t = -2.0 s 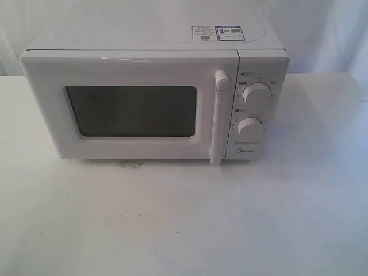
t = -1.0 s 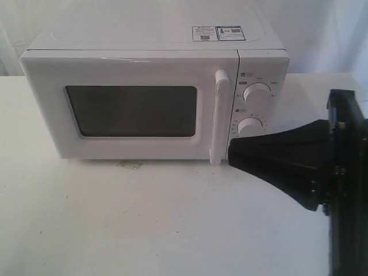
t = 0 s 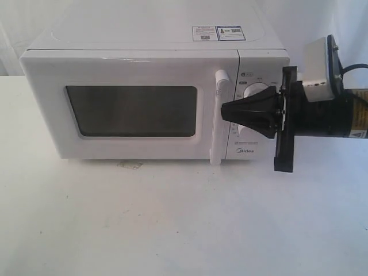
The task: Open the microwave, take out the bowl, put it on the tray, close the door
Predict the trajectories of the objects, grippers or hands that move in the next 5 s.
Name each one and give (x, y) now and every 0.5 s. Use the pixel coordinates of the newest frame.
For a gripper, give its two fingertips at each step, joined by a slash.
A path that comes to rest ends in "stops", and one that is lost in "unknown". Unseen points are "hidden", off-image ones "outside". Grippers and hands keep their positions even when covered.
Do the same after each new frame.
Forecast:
white microwave door: (131, 106) (131, 106) (131, 106) (131, 106) (131, 106) (130, 105) (130, 105) (130, 106) (129, 106) (129, 111) (126, 124)
right gripper: (222, 114)/(223, 108) (222, 108)/(229, 93) (219, 113)/(235, 86) (212, 114)/(230, 89) (208, 111)/(227, 90) (208, 102)/(224, 91) (209, 95)/(221, 91) (207, 95)/(220, 91) (206, 95)/(220, 91) (200, 105)/(211, 101) (182, 131)/(191, 123)

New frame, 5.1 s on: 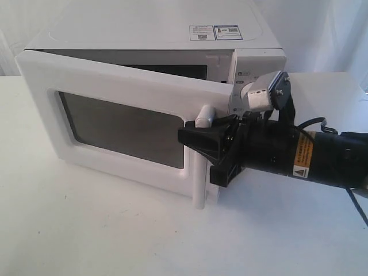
white microwave door: (126, 127) (125, 135) (109, 155) (104, 160) (97, 164) (76, 168) (43, 169) (34, 169) stops
right gripper: (178, 136)/(187, 127) (175, 155)/(183, 145) (186, 227)/(198, 199) (200, 189)/(207, 174) (198, 167)/(201, 161) (131, 206)/(134, 198) (134, 192)/(143, 175) (139, 144)/(144, 122) (141, 120)/(144, 105) (142, 115)/(143, 108) (143, 114)/(144, 108)

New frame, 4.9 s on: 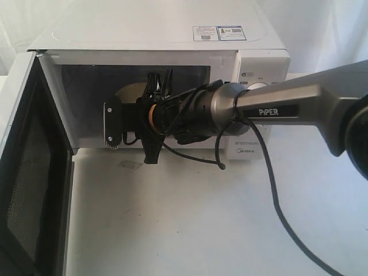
beige bowl: (144, 104) (141, 96) (139, 100) (113, 146) (157, 153) (204, 162) (256, 175) (267, 178) stops
right gripper: (143, 114)/(144, 109) (142, 112)/(144, 106) (135, 117)/(138, 111) (110, 164)/(115, 158) (151, 170)/(156, 165) (193, 177)/(198, 172) (236, 185)/(240, 179) (233, 178)/(249, 166) (217, 167)/(248, 147) (186, 180)/(209, 158) (177, 200)/(189, 189)

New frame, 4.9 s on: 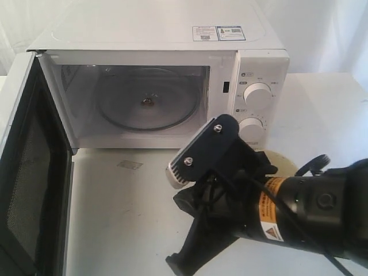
white microwave door: (34, 169) (34, 169) (34, 169) (40, 169) (77, 154) (129, 124) (132, 114) (132, 114) (132, 113) (132, 111) (132, 110)
left gripper: outside outside outside outside (29, 117)/(28, 109) (65, 89)/(63, 81) (73, 91)/(71, 83) (74, 95)/(72, 86) (75, 98)/(74, 90) stops
right gripper: (175, 200)/(189, 189) (185, 201)/(190, 193) (189, 225)/(193, 213) (183, 246)/(187, 233) (180, 259)/(184, 245) (150, 267)/(155, 258) (119, 250)/(124, 250) (155, 184)/(160, 183) (191, 118)/(197, 117) (187, 120)/(193, 119) (192, 118)/(198, 117)

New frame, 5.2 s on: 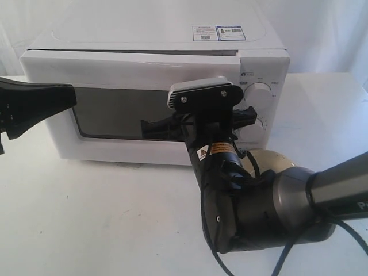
right gripper: (194, 117)/(200, 116) (196, 115)/(202, 114) (195, 110)/(201, 109) (193, 114)/(198, 113) (198, 116)/(203, 116) (202, 129)/(208, 128) (191, 159)/(197, 156) (177, 169)/(183, 166) (277, 142)/(282, 132) outside outside

